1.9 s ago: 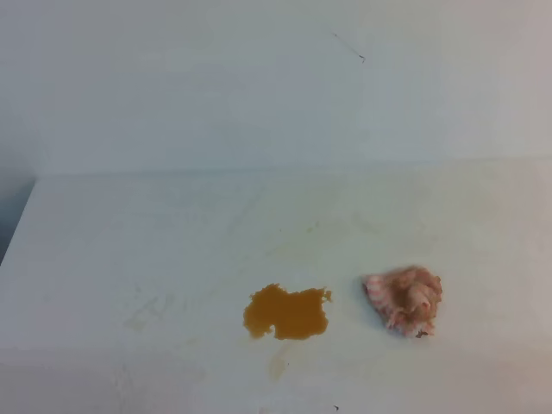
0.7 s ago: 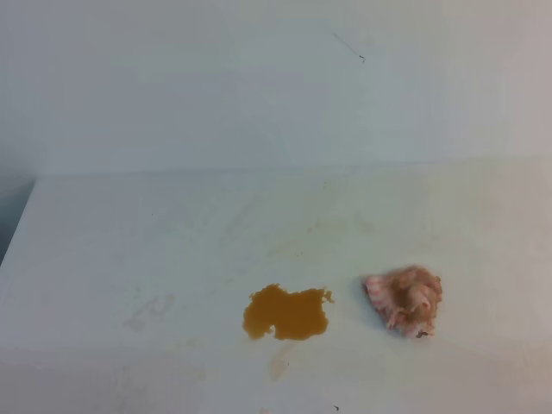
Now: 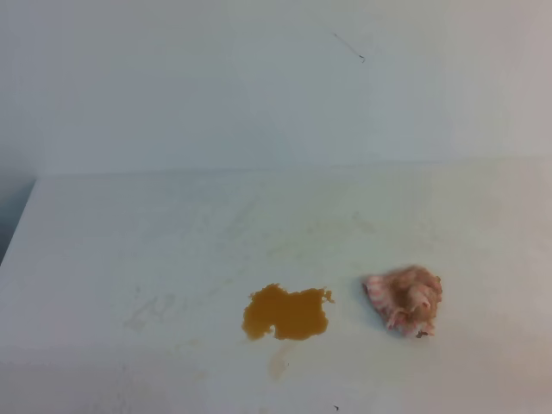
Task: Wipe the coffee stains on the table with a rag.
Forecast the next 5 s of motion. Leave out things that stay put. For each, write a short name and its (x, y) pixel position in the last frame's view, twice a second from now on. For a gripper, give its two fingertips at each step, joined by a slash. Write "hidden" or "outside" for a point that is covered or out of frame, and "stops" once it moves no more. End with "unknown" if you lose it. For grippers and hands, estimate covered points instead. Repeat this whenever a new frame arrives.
pink striped rag: (405, 299) (405, 299) (405, 299) (405, 299) (405, 299) (404, 299) (402, 299) (265, 258) (249, 329) (299, 297) (337, 242)
robot's right gripper: outside outside outside outside (470, 249)/(496, 230) (406, 307)/(445, 280) (407, 307)/(416, 300) (296, 275)/(300, 271) (273, 339)/(277, 335) (331, 310)/(335, 306) (342, 230)/(346, 227)

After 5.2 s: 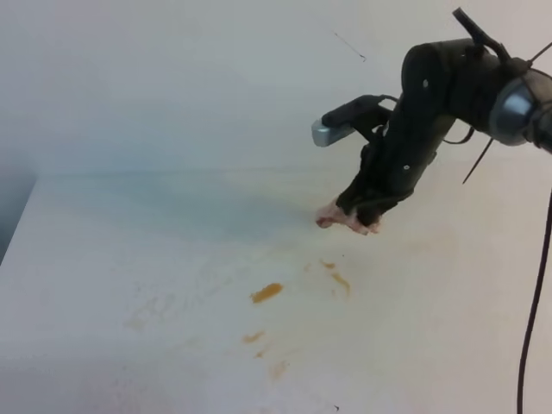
pink striped rag: (349, 215) (295, 280) (261, 318) (310, 322) (337, 290) (275, 292) (287, 265) (327, 235) (331, 283) stops
robot's right gripper: (356, 223)/(361, 220) (308, 291)/(313, 289) (266, 335)/(269, 332) (331, 333)/(336, 330) (360, 301)/(364, 299) (274, 315)/(278, 313) (301, 249)/(308, 245) (329, 200)/(352, 184) (444, 62)/(446, 61) outside outside

